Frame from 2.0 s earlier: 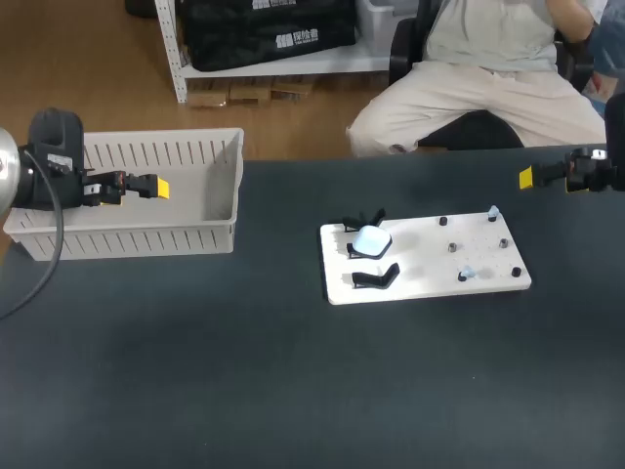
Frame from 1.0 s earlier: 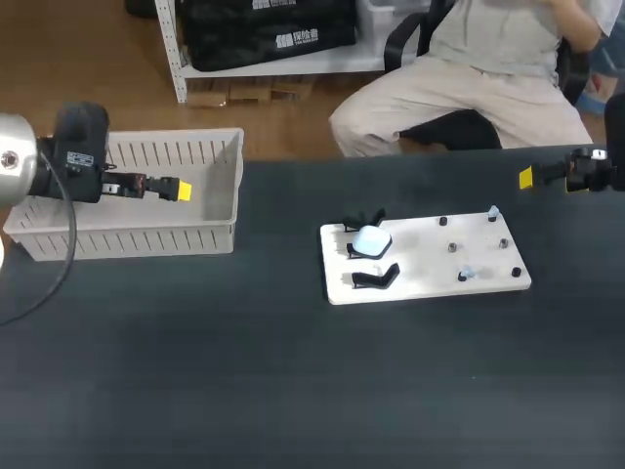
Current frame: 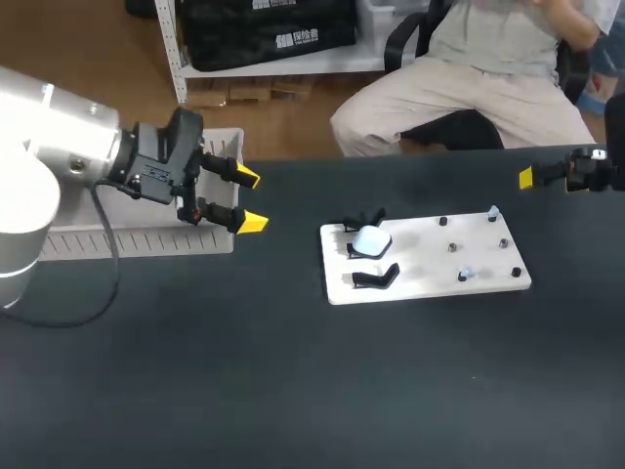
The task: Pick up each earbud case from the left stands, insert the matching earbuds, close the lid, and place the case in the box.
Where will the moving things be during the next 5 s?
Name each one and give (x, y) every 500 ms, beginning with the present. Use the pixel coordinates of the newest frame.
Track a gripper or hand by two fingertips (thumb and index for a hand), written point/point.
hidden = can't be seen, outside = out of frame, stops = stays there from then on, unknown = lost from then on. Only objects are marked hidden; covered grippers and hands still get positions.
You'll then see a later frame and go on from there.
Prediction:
light blue earbud case: (371, 240) (371, 240) (371, 240) (371, 240) (371, 240) (371, 240) (371, 240) (371, 239) (371, 235) (363, 198) (351, 198)
hand on the left: outside outside outside outside outside (455, 33)/(444, 43) (455, 38)/(445, 47) (455, 42)/(445, 51) (460, 40)/(451, 50) (483, 46)/(478, 58) (495, 44)/(488, 58)
hand on the right: outside outside outside outside outside (533, 62)/(544, 87) (528, 66)/(536, 86) (522, 70)/(528, 86) outside outside outside
robot's left gripper: (253, 182)/(260, 222) (307, 195)/(311, 233) (338, 216)/(338, 245) (350, 229)/(350, 252) (357, 233)/(358, 251) (363, 234)/(364, 251) (366, 233)/(367, 249) (368, 237)/(368, 249) (368, 236)/(368, 245) (362, 199)/(362, 209) (349, 197)/(349, 208)

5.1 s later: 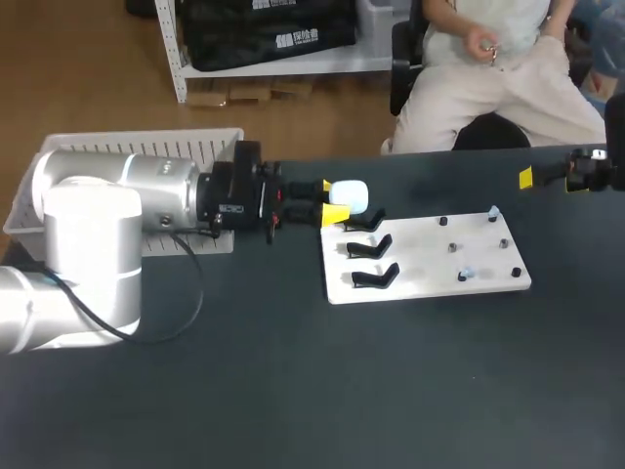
light blue earbud case: (349, 197) (350, 198) (369, 206) (377, 208) stops
hand on the left: (497, 44)/(490, 58) (475, 38)/(467, 52) (457, 35)/(446, 47) (449, 34)/(438, 44) (455, 36)/(443, 48) (466, 55)/(455, 64) (480, 29)/(469, 48) outside outside outside outside
hand on the right: outside outside (553, 49)/(557, 64) (549, 44)/(546, 67) (572, 55)/(569, 68) outside outside (478, 3)/(472, 10) outside outside outside
robot's left gripper: (348, 197)/(348, 208) (349, 197)/(349, 209) (368, 205)/(368, 217) (378, 207)/(377, 219) stops
robot's right gripper: (525, 183)/(568, 187) (524, 182)/(567, 186) (491, 194)/(531, 187) (440, 216)/(480, 204) (400, 233)/(441, 219) (386, 228)/(427, 215) (382, 222)/(425, 211) (385, 217)/(428, 207) (394, 190)/(437, 180) (460, 195)/(510, 177) (482, 209)/(532, 183)

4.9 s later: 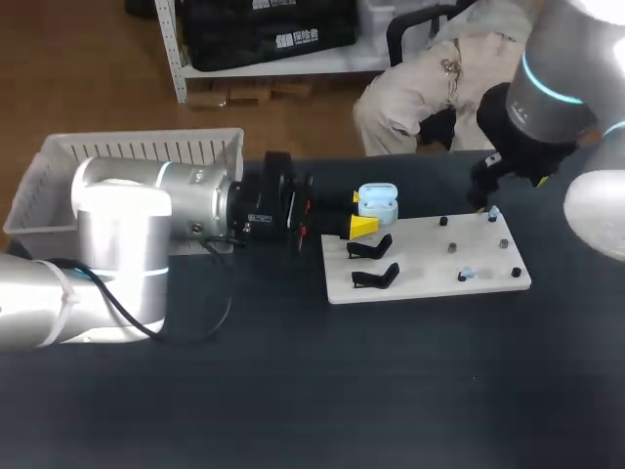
light blue earbud: (493, 211) (493, 211) (493, 211) (493, 211) (493, 211) (494, 211) (495, 212) (493, 201) (471, 192) (436, 187) (406, 186)
hand on the left: outside outside (487, 44)/(481, 64) (484, 40)/(477, 57) (482, 36)/(474, 51) (481, 20)/(473, 32) outside outside outside outside outside
robot's right gripper: (482, 208)/(534, 183) (477, 218)/(526, 197) (486, 217)/(510, 208) (487, 217)/(509, 209) (489, 219)/(508, 211) (491, 219)/(508, 213) (494, 218)/(503, 214) (490, 209)/(499, 206) (479, 196)/(490, 193) (425, 190)/(437, 187) (405, 186)/(417, 183)

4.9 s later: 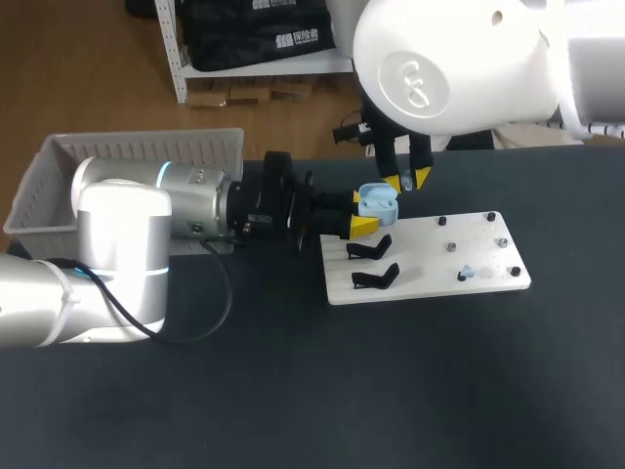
light blue earbud: (407, 183) (399, 198) (388, 190) (389, 189) (381, 190) (377, 191) (377, 193) (379, 195) (382, 198) (383, 201) (385, 203)
robot's right gripper: (405, 187)/(417, 184) (399, 204)/(412, 204) (385, 193)/(397, 196) (388, 192)/(400, 195) (382, 188)/(391, 193) (377, 194)/(387, 198) (378, 196)/(388, 200) (381, 197)/(390, 201) (383, 200)/(392, 204) (382, 204)/(391, 208) (374, 193)/(397, 205)

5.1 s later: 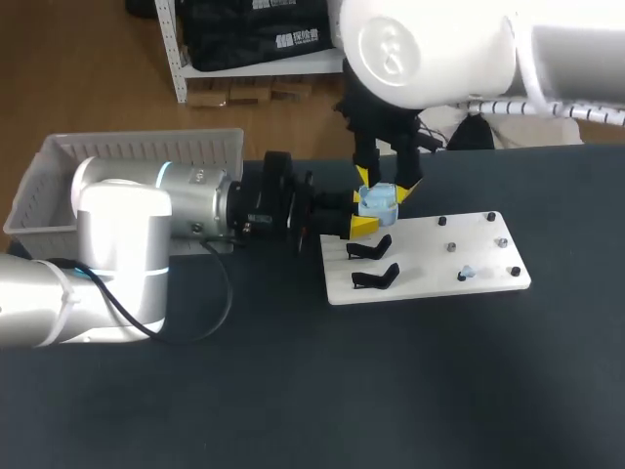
light blue earbud: (468, 273) (468, 273) (468, 273) (468, 273) (468, 273) (468, 273) (468, 273) (468, 271) (464, 251) (457, 223) (451, 196)
robot's right gripper: (376, 190)/(400, 202) (432, 209)/(473, 220) (462, 265)/(501, 273) (462, 278)/(493, 282) (461, 275)/(489, 278) (463, 273)/(485, 277) (464, 274)/(481, 278) (466, 274)/(476, 276) (473, 256)/(483, 258) (475, 212)/(487, 213) (447, 195)/(460, 195)

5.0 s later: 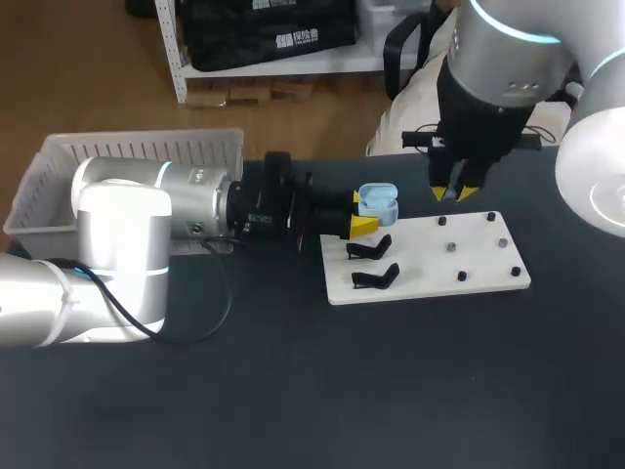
light blue earbud: (450, 194) (436, 186) (410, 192) (388, 197) (376, 193) (373, 192) stops
robot's right gripper: (446, 195)/(459, 195) (432, 185)/(445, 184) (405, 193)/(417, 189) (383, 200)/(394, 195) (372, 197)/(382, 192) (369, 191)/(380, 186) (369, 194)/(379, 189) stops

